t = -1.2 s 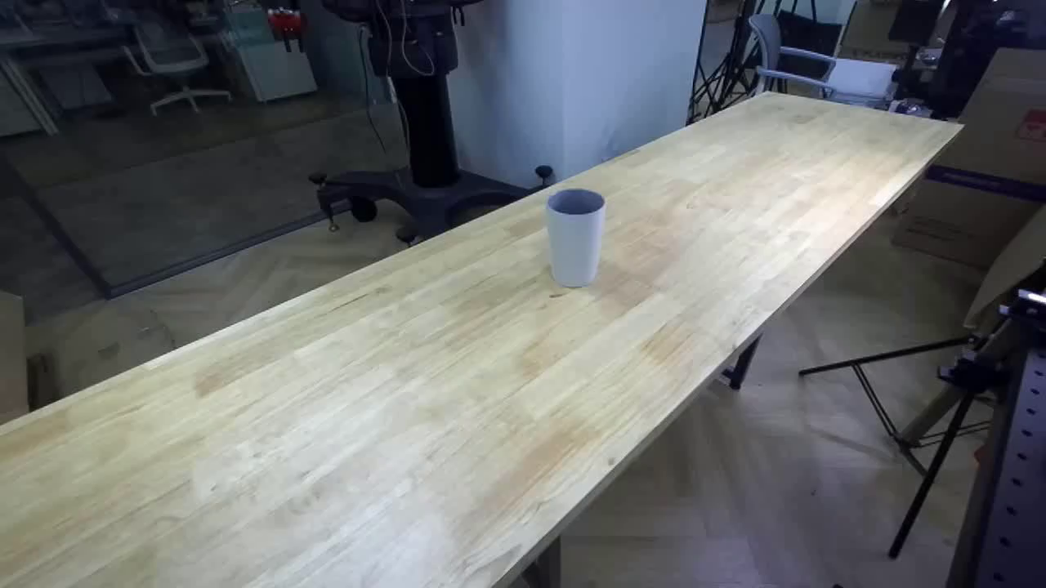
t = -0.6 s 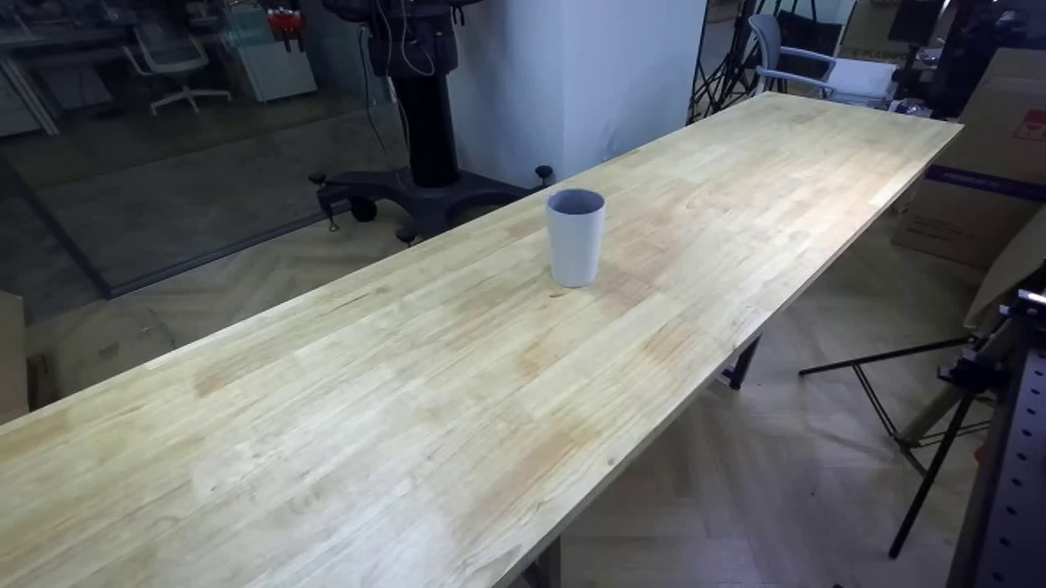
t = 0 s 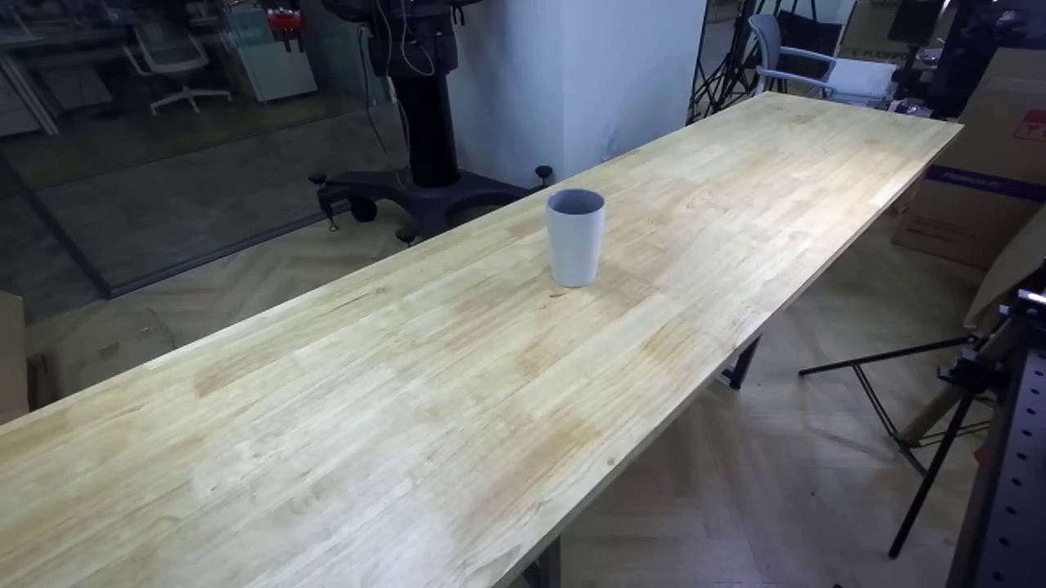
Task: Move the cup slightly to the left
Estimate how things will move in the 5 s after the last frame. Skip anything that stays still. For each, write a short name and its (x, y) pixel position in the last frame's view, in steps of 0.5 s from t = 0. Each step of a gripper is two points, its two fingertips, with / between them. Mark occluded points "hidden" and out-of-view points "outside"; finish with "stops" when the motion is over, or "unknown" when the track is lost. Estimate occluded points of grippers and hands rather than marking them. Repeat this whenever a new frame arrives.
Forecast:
gripper: outside/(912, 33) (913, 6)/(850, 38) (756, 34)/(716, 63) (678, 53)/(641, 80) (644, 107)/(615, 135) (607, 153)/(585, 182) (597, 171)/(576, 201) (585, 193)/(569, 225) (578, 211)/(569, 237) (566, 228)/(563, 238) (562, 232)/(561, 235)

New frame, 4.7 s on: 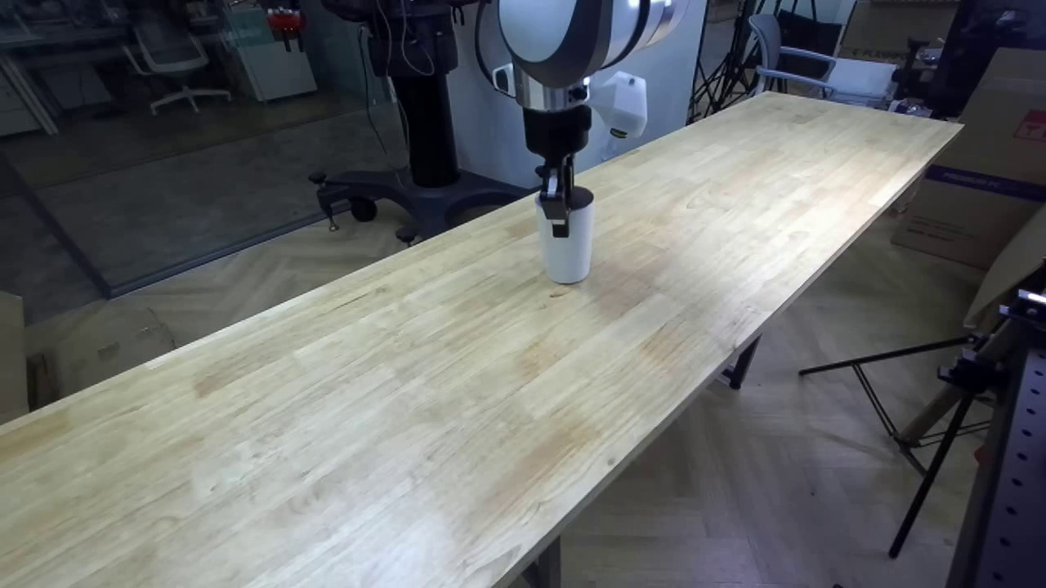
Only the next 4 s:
light gray cup: (565, 234) (565, 234) (570, 238) (583, 272) (578, 285) (572, 295) stops
gripper: (562, 232)/(561, 236) (562, 232)/(561, 235) (565, 235)/(564, 239) (571, 271)/(569, 275) (539, 293)/(535, 298) (546, 296)/(542, 300) (557, 295)/(548, 303) (567, 264)/(534, 291) (566, 228)/(518, 265)

